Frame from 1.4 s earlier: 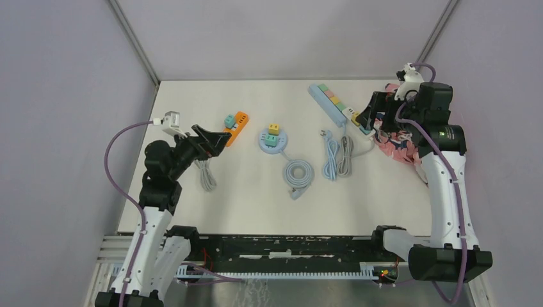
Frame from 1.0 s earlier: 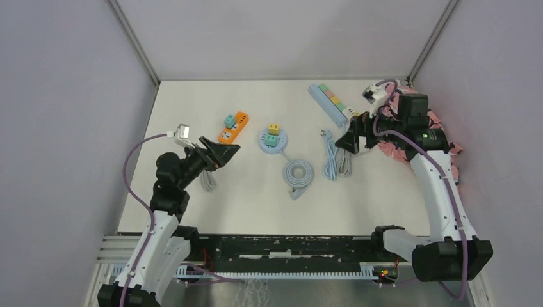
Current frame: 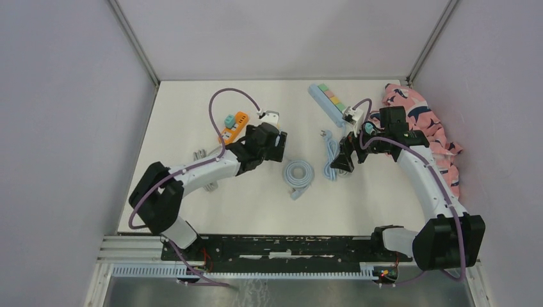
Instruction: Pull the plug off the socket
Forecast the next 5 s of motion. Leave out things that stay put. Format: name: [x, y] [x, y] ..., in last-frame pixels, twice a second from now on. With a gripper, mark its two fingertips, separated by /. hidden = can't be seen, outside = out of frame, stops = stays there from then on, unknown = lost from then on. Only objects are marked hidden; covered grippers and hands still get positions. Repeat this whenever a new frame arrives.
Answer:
round light-blue socket: hidden hidden hidden [275, 152] [275, 171] [278, 180] [280, 182] [279, 183] [278, 182] [288, 175] [294, 172]
teal plug: hidden hidden hidden hidden hidden hidden hidden [276, 182] [280, 182] [290, 175] [295, 172]
yellow plug: hidden hidden hidden hidden [276, 160] [276, 168] [279, 170] [278, 170] [280, 170] [286, 163] [290, 159]
coiled light-blue socket cable: [298, 175] [298, 175] [298, 175] [297, 187] [296, 211] [300, 220] [304, 222] [304, 222] [307, 221] [322, 204] [329, 197]
robot's left gripper: [257, 145]/[278, 150] [262, 138]/[280, 142] [269, 136]/[279, 138] [266, 148]/[275, 152] [266, 172]/[275, 176] [266, 178]/[277, 178] [271, 179]/[288, 180] [264, 172]/[282, 175] [245, 177]/[261, 180] [251, 179]/[268, 182] [255, 171]/[274, 180]
robot's right gripper: [331, 164]/[341, 149] [331, 164]/[341, 149] [331, 165]/[341, 149] [330, 166]/[340, 150] [325, 184]/[327, 164] [320, 187]/[321, 166] [320, 191]/[319, 169] [314, 218]/[307, 197] [308, 216]/[305, 203] [321, 192]/[321, 185] [326, 191]/[326, 174]

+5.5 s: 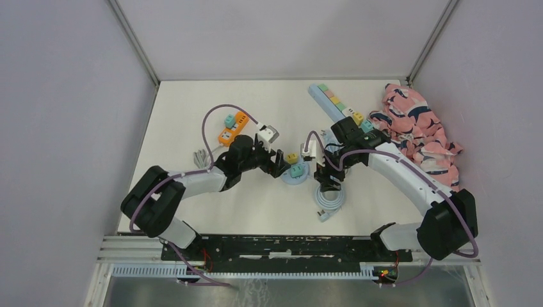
round light-blue socket: [294, 171] [294, 170] [290, 175] [282, 185] [277, 193] [279, 193] [279, 193] [281, 193] [282, 194] [283, 196] [288, 202]
teal plug: [296, 170] [296, 169] [292, 173] [285, 182] [280, 189] [282, 187] [282, 187] hidden hidden [284, 191] [289, 195]
yellow plug: [292, 159] [293, 157] [287, 162] [275, 173] [267, 181] [269, 181] [270, 181] [271, 181] hidden [272, 185] [276, 195]
coiled light-blue socket cable: [329, 197] [329, 197] [327, 196] [322, 194] [319, 192] [321, 192] stops
robot's left gripper: [276, 153]/[290, 165] [284, 154]/[293, 163] [284, 161]/[287, 164] [262, 180]/[267, 181] [263, 185]/[269, 185] [265, 185]/[270, 185] [267, 186]/[272, 185] [268, 186]/[273, 186] [266, 181]/[280, 181] [259, 180]/[277, 187] [264, 183]/[277, 203]
robot's right gripper: [320, 190]/[320, 173] [321, 192]/[321, 175] [318, 192]/[317, 176] [304, 193]/[304, 178] [296, 191]/[298, 176] [288, 189]/[293, 175] [283, 195]/[291, 180] [284, 192]/[287, 184] [284, 194]/[288, 185] [285, 196]/[288, 186] [293, 200]/[293, 190]

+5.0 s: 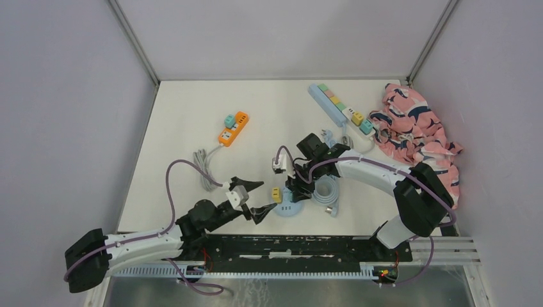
teal plug: [288, 195] [292, 199] [292, 200] [291, 200] [291, 198] [292, 197] [296, 193] [301, 187] [302, 178] [302, 170] [300, 164]
robot's left gripper: [265, 183]/[277, 203] [271, 192]/[278, 209] [285, 194]/[288, 210] [284, 196]/[287, 207] [286, 195]/[289, 206] [288, 197]/[290, 207] [288, 194]/[290, 205] [288, 193]/[290, 204] [289, 187]/[294, 199] [275, 167]/[288, 183] [264, 166]/[279, 176]
robot's right gripper: [293, 200]/[293, 190] [297, 203]/[295, 193] [297, 203]/[295, 193] [297, 205]/[295, 195] [296, 202]/[295, 193] [295, 204]/[293, 195] [298, 204]/[295, 193] [301, 194]/[299, 184] [302, 180]/[302, 171] [301, 179]/[302, 173] [299, 170]/[300, 165]

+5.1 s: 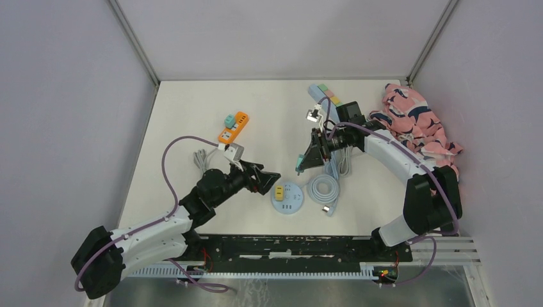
teal plug: [300, 162] [298, 156] [298, 157] hidden hidden hidden hidden hidden hidden [205, 135] hidden
robot's left gripper: [264, 165]/[279, 173] [269, 161]/[287, 165] [274, 164]/[293, 170] [288, 157]/[303, 160] [294, 157]/[301, 158] [279, 162]/[286, 164] [223, 146]/[230, 144] [199, 145]/[204, 140] [201, 140]/[206, 133] [196, 140]/[206, 124] [203, 142]/[213, 127]
robot's right gripper: [299, 167]/[300, 163] [297, 158]/[299, 157] [296, 155]/[300, 156] [295, 155]/[299, 158] [295, 155]/[299, 157] [296, 158]/[301, 160] [299, 163]/[303, 162] stops

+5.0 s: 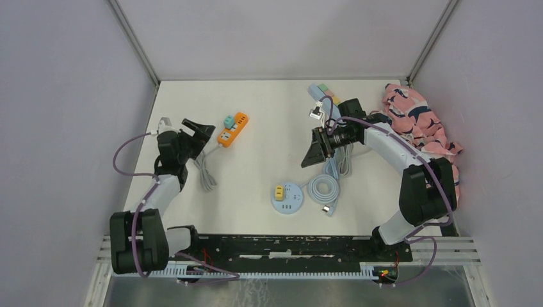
round light-blue socket: [288, 198] [288, 198] [288, 198] [288, 198] [288, 198] [288, 198] [288, 198] [287, 197] [285, 192] [283, 188] [283, 187]
robot's left gripper: [204, 142]/[214, 127] [233, 149]/[245, 142] [262, 168]/[272, 172] [276, 182]/[287, 192] [277, 184]/[292, 198] [275, 185]/[288, 191] [275, 187]/[285, 190] [276, 187]/[284, 189] [276, 176]/[283, 178] stops
robot's right gripper: [301, 165]/[306, 161] [303, 166]/[307, 162] [305, 166]/[309, 161] [306, 165]/[310, 160] [308, 164]/[312, 159] [308, 164]/[312, 159] [308, 164]/[312, 159] [308, 164]/[312, 159] [308, 164]/[312, 158] [303, 166]/[309, 162] [296, 175]/[303, 170]

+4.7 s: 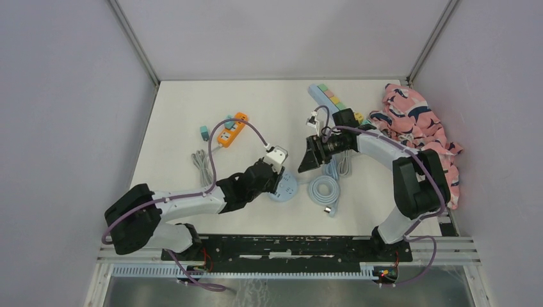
coiled light-blue socket cable: [323, 191] [327, 195] [330, 200] stops
robot's right gripper: [298, 170]/[305, 167] [296, 177]/[302, 171] [292, 186]/[296, 184] [294, 182]/[296, 181] stops

